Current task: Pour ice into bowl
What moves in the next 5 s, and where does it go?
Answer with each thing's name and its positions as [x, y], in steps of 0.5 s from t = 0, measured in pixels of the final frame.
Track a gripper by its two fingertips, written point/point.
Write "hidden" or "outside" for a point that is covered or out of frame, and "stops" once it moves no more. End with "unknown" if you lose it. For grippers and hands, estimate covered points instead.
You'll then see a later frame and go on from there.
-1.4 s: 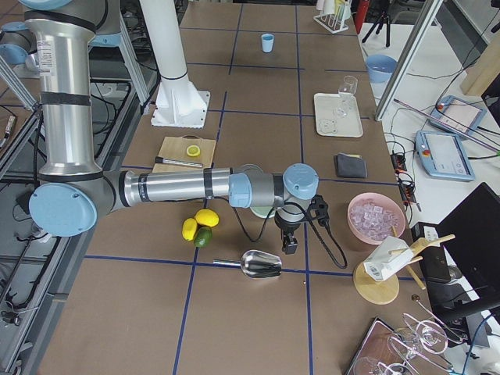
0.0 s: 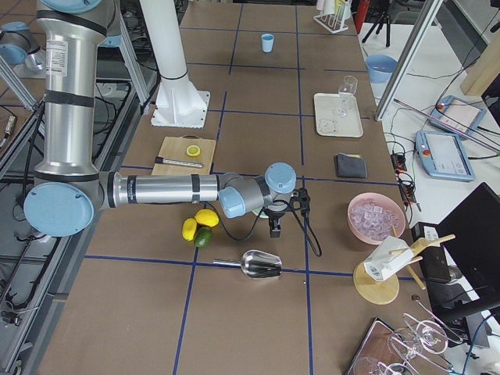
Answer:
pale green bowl: [265, 205] [265, 205] [266, 205] [267, 202] [270, 175] [274, 147] [270, 120] [264, 94] stops
robot's right gripper: [270, 209]/[272, 232] [266, 205]/[267, 227] [260, 209]/[261, 229] [260, 215]/[261, 223] [265, 204]/[265, 205] [272, 160]/[271, 162] [262, 119]/[262, 120] [256, 99]/[256, 99] [256, 98]/[256, 98] [258, 95]/[256, 99] [273, 82]/[265, 96]

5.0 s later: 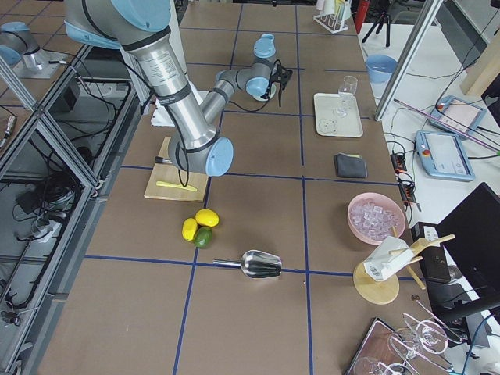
robot's left gripper: outside/[273, 5] [280, 6]/[273, 10] [280, 8]/[273, 11] [274, 16]/[269, 19] [267, 15]/[264, 19] [262, 24]/[260, 29] [257, 31]/[254, 36] [258, 36]/[256, 42] [260, 41]/[258, 47] [262, 38]/[260, 45] [264, 38]/[262, 45]
robot's right gripper: [274, 82]/[266, 97] [278, 95]/[268, 111] [277, 99]/[268, 115] [277, 99]/[268, 115] [276, 96]/[267, 113] [276, 96]/[267, 112] [275, 97]/[266, 114] stops

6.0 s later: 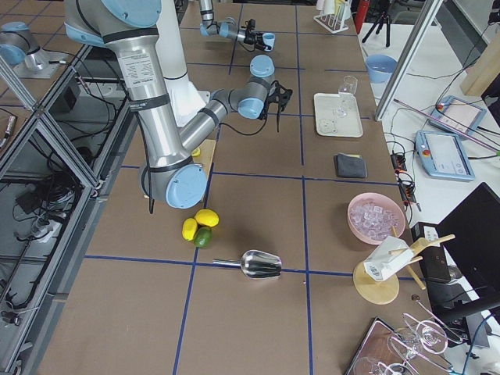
light blue cup: [268, 41] [270, 45] [271, 51] [269, 59] [266, 68] [268, 70] [270, 65] [271, 61] stops
robot's left gripper: [270, 39]/[270, 48] [274, 41]/[274, 47] [277, 52]/[274, 59] [279, 56]/[274, 66] [276, 65]/[270, 77] [277, 65]/[272, 74] [278, 60]/[275, 66] [277, 56]/[275, 61] stops
robot's right gripper: [273, 101]/[263, 118] [273, 100]/[263, 117] [272, 100]/[262, 116] [270, 108]/[260, 125] [269, 112]/[260, 128] [269, 113]/[260, 129] [270, 118]/[260, 133] [270, 122]/[260, 137] [270, 123]/[260, 138] [271, 121]/[260, 137] [272, 119]/[261, 135]

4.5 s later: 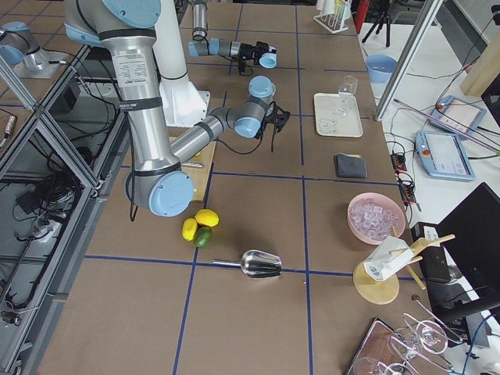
light blue cup: [268, 59] [269, 58] [270, 57] [271, 52] [272, 41] stops
robot's left gripper: [275, 52]/[273, 60] [275, 53]/[273, 62] [276, 56]/[272, 65] [278, 47]/[274, 58] [277, 37]/[274, 47] stops
robot's right gripper: [271, 122]/[260, 137] [272, 119]/[261, 135] [271, 114]/[261, 130] [271, 110]/[261, 126] [271, 109]/[261, 126] [272, 109]/[262, 125] [272, 107]/[262, 124] stops

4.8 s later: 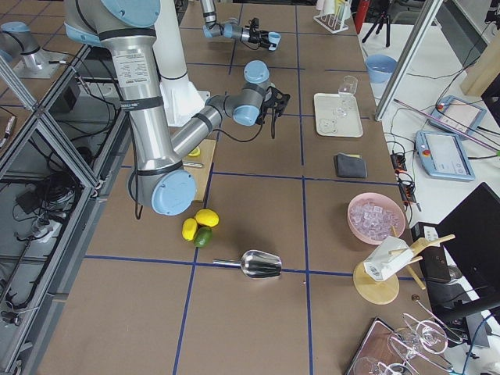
robot's left gripper: [275, 37]/[275, 45] [274, 37]/[274, 45] [270, 37]/[269, 45] [269, 36]/[268, 44] [270, 26]/[269, 34] [271, 23]/[270, 31] [274, 21]/[271, 30] [282, 8]/[278, 18] outside/[288, 5] outside/[291, 1] outside/[290, 1]
robot's right gripper: [272, 105]/[262, 122] [272, 105]/[262, 122] [272, 105]/[262, 122] [272, 104]/[262, 121] [272, 105]/[262, 122] [272, 105]/[262, 122] [266, 98]/[258, 115] [261, 90]/[254, 106] [260, 84]/[253, 98] [262, 86]/[256, 100] [260, 95]/[255, 103]

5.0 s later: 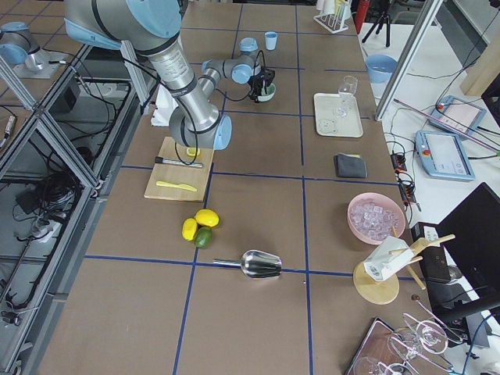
pale green bowl: [264, 91] [266, 92] [266, 100] [263, 129] [260, 155] [256, 176] [252, 192] stops
robot's left gripper: outside/[290, 1] outside/[290, 0] outside/[290, 0] outside/[290, 0] outside/[290, 0] outside/[288, 0] outside outside outside outside/[280, 7] outside/[283, 1]
robot's right gripper: [259, 96]/[255, 103] [258, 98]/[258, 99] [259, 105]/[259, 106] [260, 134]/[260, 135] [258, 171]/[258, 172] [256, 201]/[256, 202] [252, 208]/[252, 210] [252, 205]/[252, 211] [261, 192]/[260, 215] [264, 209]/[264, 233] [278, 231]/[284, 257]

